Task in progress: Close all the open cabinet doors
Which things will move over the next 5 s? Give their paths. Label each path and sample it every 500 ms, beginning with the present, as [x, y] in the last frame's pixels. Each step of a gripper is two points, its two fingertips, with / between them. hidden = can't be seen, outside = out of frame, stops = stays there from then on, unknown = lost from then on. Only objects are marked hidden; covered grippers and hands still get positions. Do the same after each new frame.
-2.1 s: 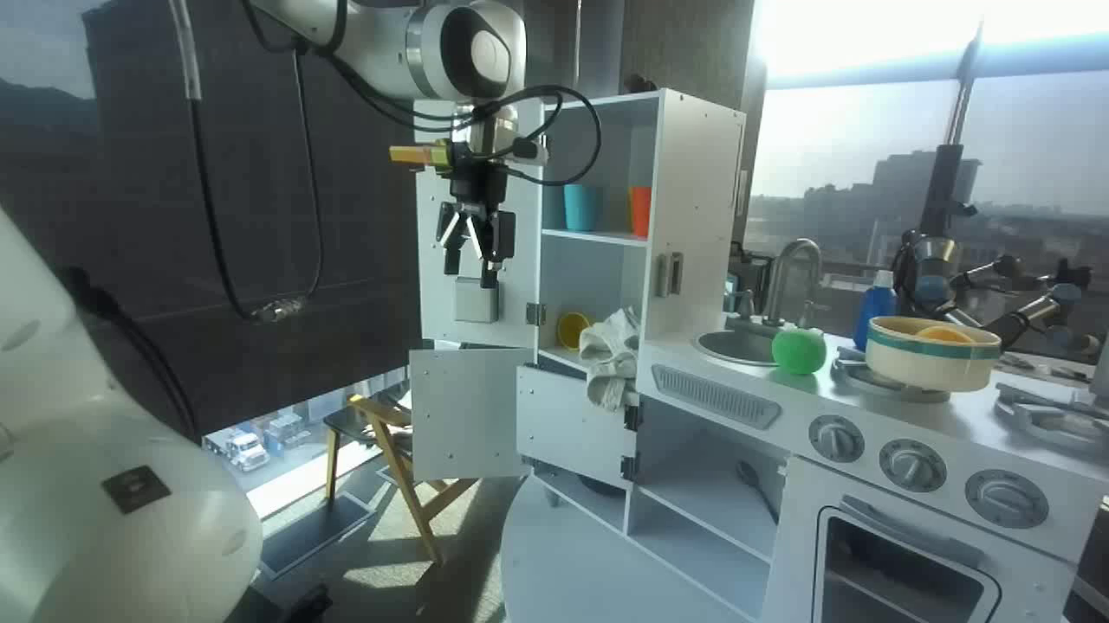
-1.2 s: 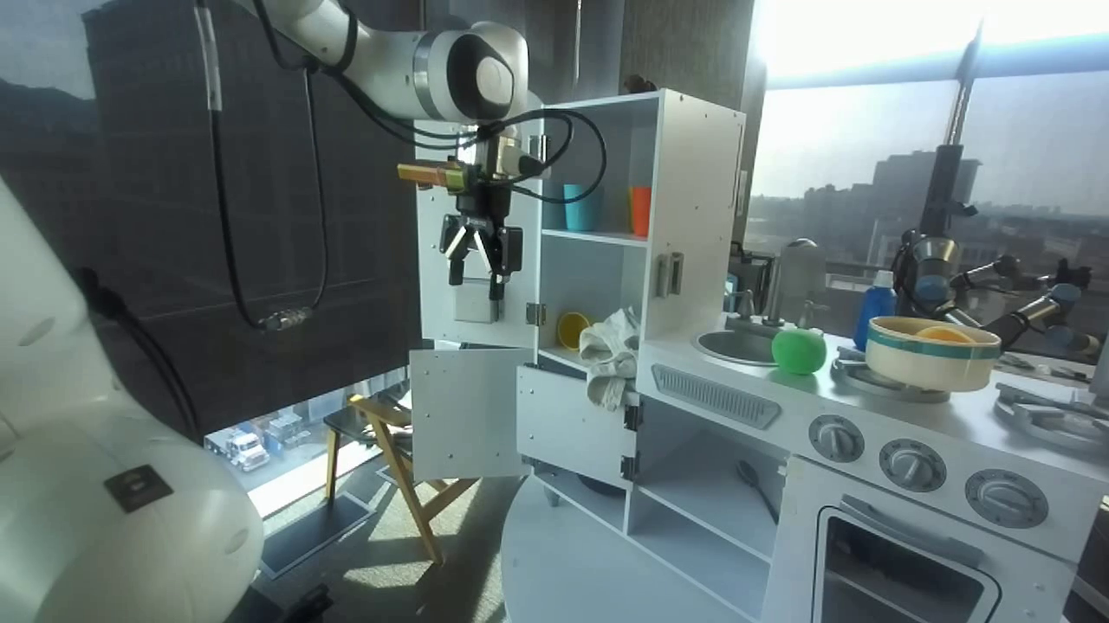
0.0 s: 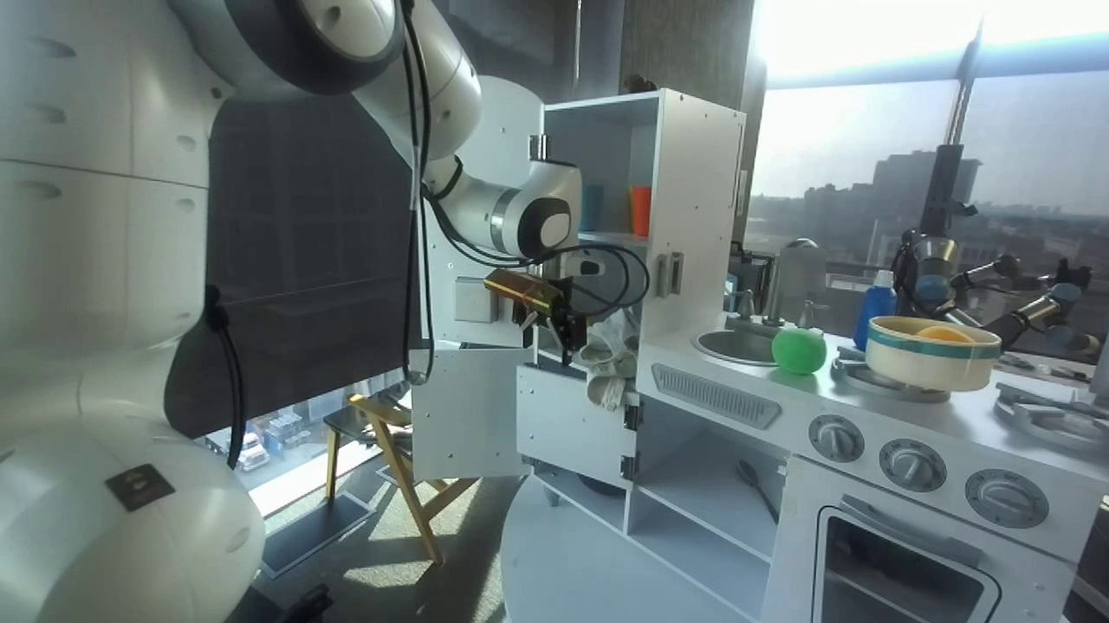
white cabinet door with grey handle: [574, 426] [574, 426] [574, 426] [566, 436] [565, 450] [571, 463] [586, 474] [605, 484] [623, 494] [625, 495] [634, 493]
gripper: [565, 364]/[528, 347] [575, 366]/[536, 352] [561, 373]/[523, 356] [543, 399]/[506, 379] [531, 400]/[497, 381] [523, 408]/[491, 387] [545, 435]/[515, 412] [592, 455]/[568, 434] [602, 455]/[584, 435] [602, 458]/[588, 436] [613, 487]/[614, 462]

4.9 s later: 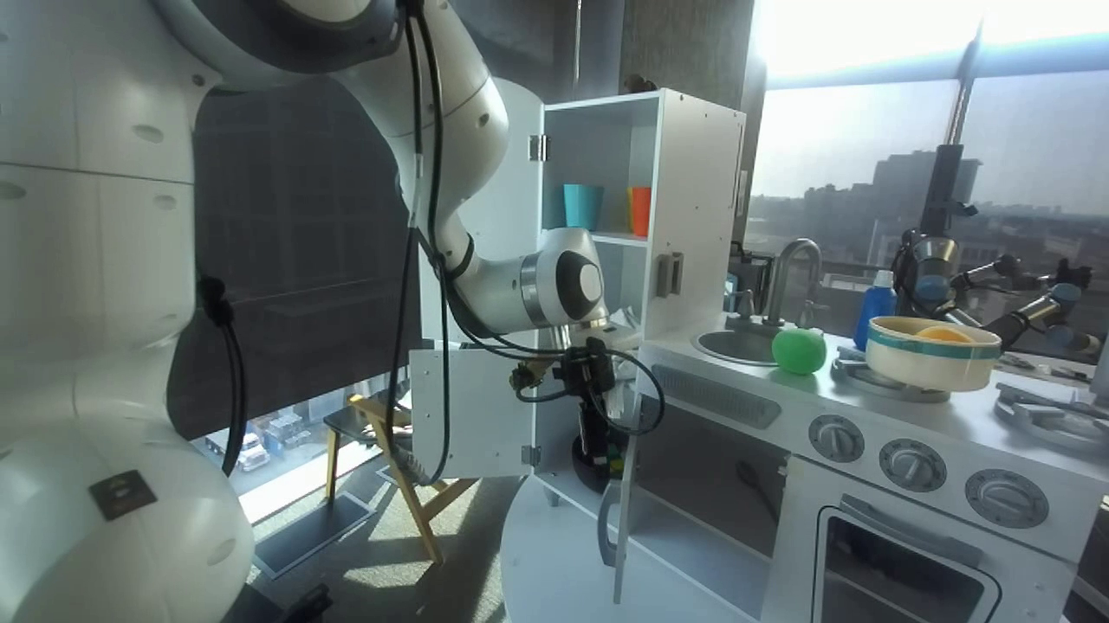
white cabinet door with grey handle: [624, 495] [663, 488] [697, 483] [699, 481] [701, 480] stops
gripper: [606, 477]/[603, 454] [636, 501]/[643, 473] [673, 496]/[683, 464] [665, 486]/[677, 450] [609, 513]/[612, 479] [606, 514]/[611, 483] [657, 521]/[678, 488] [679, 537]/[706, 497] [651, 543]/[673, 502] [568, 519]/[578, 485] [485, 456]/[483, 435]

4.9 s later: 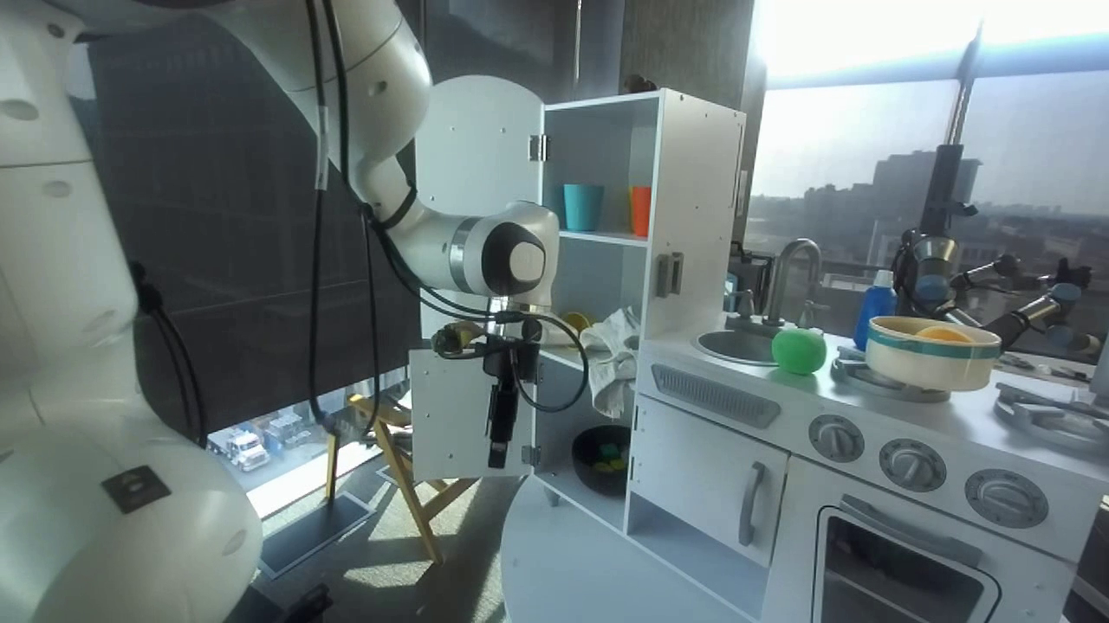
gripper: [502, 469]/[503, 445] [463, 434]/[450, 418] [464, 431]/[448, 416] [461, 385]/[442, 374] [466, 249]/[447, 241] [442, 171]/[423, 162] [406, 190]/[386, 187] [400, 199]/[379, 200] [393, 208]/[368, 209] [395, 208]/[366, 211] [416, 191]/[390, 195]

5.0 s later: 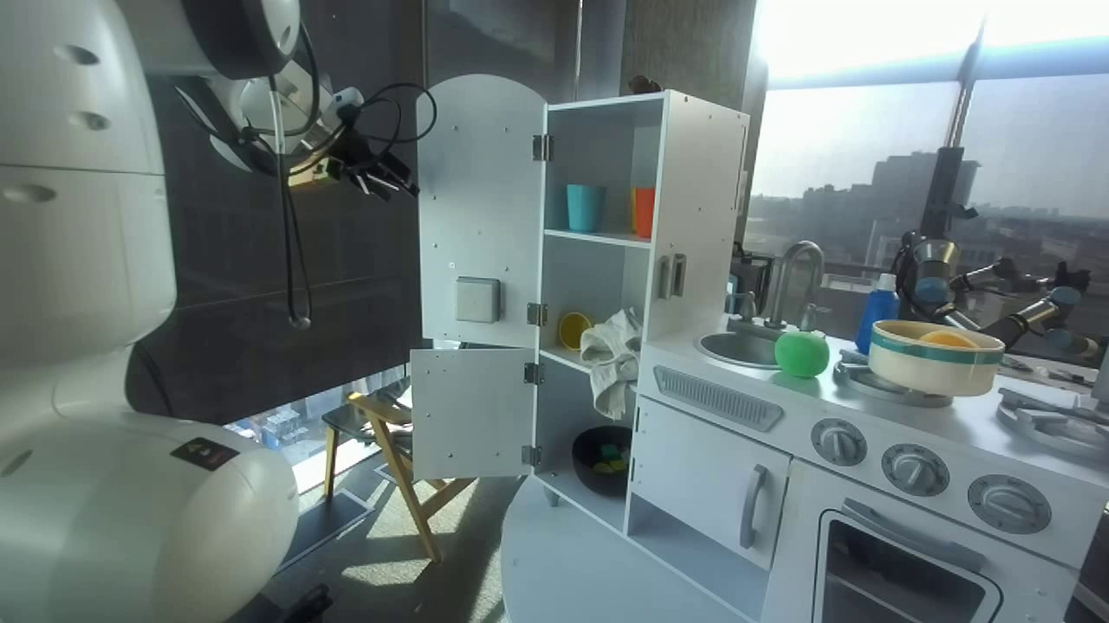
tall arched white fridge door: [482, 215] [482, 215] [482, 215] [481, 215] [479, 214] [479, 213] [495, 217] [561, 225] [593, 227] stops
small white freezer door: [470, 414] [470, 414] [470, 414] [470, 414] [470, 415] [471, 417] [491, 438] [563, 441] [567, 447] [556, 450] [549, 452]
gripper: [416, 191]/[390, 195] [428, 175]/[409, 178] [431, 173]/[416, 173] [426, 173]/[416, 172] [418, 169]/[415, 170] [410, 169]/[416, 171] [459, 145]/[473, 146] [535, 142]/[552, 141] [595, 178]/[603, 166] [615, 230]/[614, 210] [616, 257]/[613, 233]

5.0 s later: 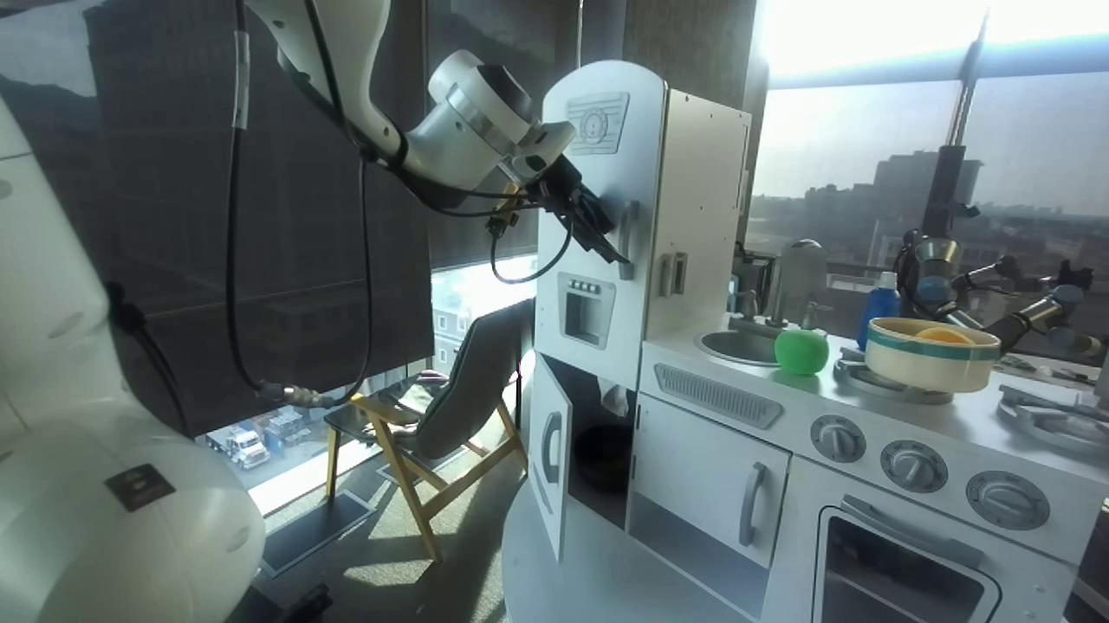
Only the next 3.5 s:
tall arched white fridge door: [600, 225] [595, 226] [590, 227] [584, 227] [577, 227] [579, 227] [588, 226] [598, 225]
small white freezer door: [549, 452] [548, 452] [546, 452] [546, 452] [546, 452] [570, 445] stops
gripper: [616, 257]/[613, 233] [576, 294]/[572, 273] [534, 343]/[526, 325] [529, 395]/[519, 377] [542, 425]/[530, 408] [576, 417]/[566, 401] [591, 411]/[585, 394] [596, 418]/[588, 402]

